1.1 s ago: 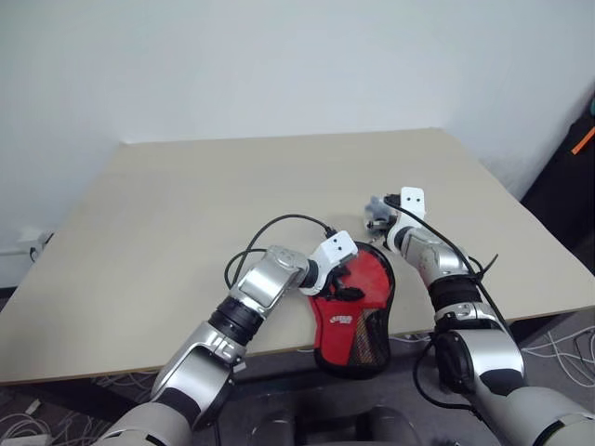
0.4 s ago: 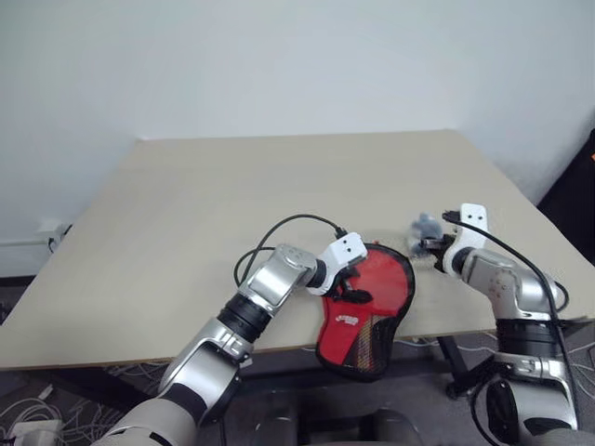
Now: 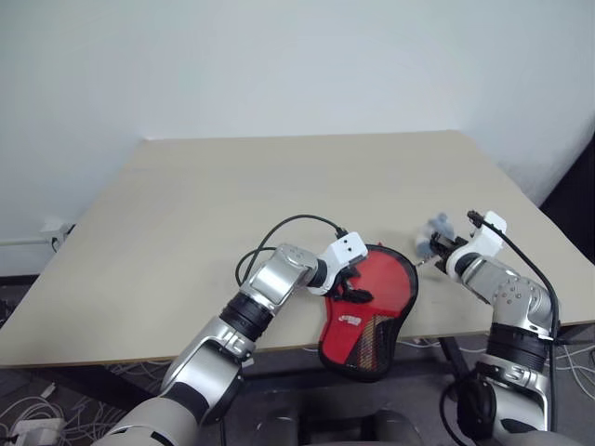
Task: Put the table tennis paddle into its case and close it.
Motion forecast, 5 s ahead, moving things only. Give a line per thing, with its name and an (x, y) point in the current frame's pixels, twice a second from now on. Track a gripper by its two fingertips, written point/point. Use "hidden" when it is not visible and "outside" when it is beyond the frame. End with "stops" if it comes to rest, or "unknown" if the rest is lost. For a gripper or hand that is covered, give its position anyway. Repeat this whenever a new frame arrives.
grey plush zipper charm: (435, 235) (434, 227) (433, 239) (435, 243) (436, 244) (432, 247) (443, 266) (456, 296) (461, 330) (438, 358) (416, 382)
left gripper: (374, 298)/(361, 275) (373, 297)/(360, 274) (373, 296)/(360, 274) (373, 295)/(360, 274) (373, 295)/(360, 274) (372, 295)/(359, 274) (375, 296)/(362, 275) (378, 298)/(365, 276) (384, 304)/(371, 281) stops
right gripper: (430, 242)/(439, 232) (424, 226)/(436, 220) (439, 220)/(454, 219) (441, 205)/(459, 210) (428, 218)/(440, 219) (423, 235)/(431, 231) (437, 260)/(443, 256) (450, 290)/(457, 287) (455, 329)/(466, 322) (431, 358)/(442, 347) (412, 383)/(423, 366)

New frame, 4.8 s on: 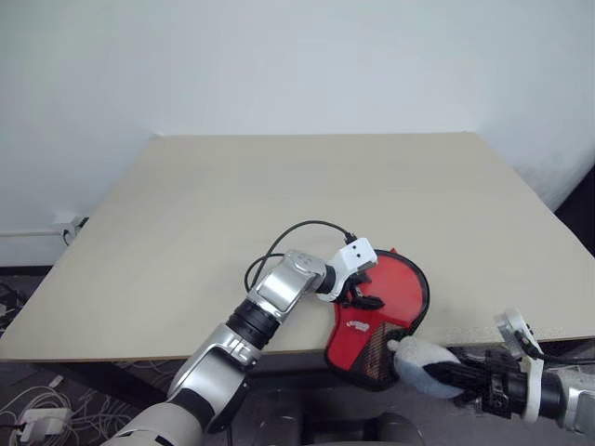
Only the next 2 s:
grey plush zipper charm: (426, 367) (404, 400) (391, 412) (398, 384) (403, 383)
left gripper: (384, 305)/(372, 282) (384, 304)/(371, 282) (383, 303)/(370, 281) (342, 289)/(331, 267) (292, 287)/(284, 264)
right gripper: (422, 368)/(433, 355) (400, 400)/(412, 378) (395, 353)/(406, 331) (399, 287)/(410, 279) (403, 273)/(414, 271)

